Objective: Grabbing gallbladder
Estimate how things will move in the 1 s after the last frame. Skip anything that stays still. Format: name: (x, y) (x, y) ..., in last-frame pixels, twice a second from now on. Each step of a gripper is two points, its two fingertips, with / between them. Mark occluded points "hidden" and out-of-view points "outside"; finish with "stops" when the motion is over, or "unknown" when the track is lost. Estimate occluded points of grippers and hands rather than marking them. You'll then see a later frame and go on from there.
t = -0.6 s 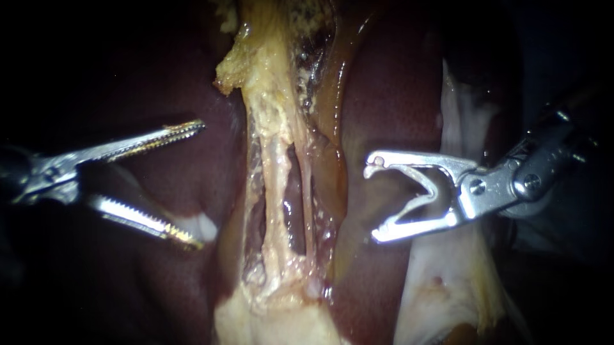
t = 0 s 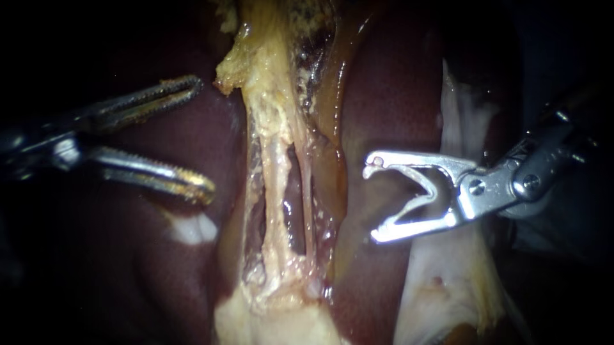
left gripper: (201, 82)/(212, 196) (220, 36)/(241, 109) (231, 36)/(256, 90)

